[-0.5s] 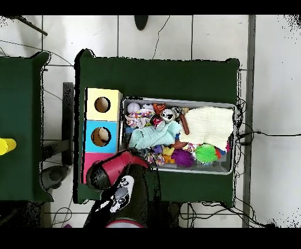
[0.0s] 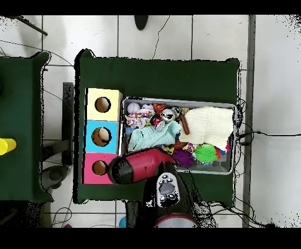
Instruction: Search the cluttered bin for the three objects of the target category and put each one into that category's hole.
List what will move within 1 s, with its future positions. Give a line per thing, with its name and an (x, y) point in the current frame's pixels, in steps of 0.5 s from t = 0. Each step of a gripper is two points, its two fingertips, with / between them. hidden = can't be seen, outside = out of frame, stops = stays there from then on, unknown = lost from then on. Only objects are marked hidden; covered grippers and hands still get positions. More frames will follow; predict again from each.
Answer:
gripper: (138, 157)/(146, 153) (146, 158)/(154, 154) (139, 157)/(147, 154)

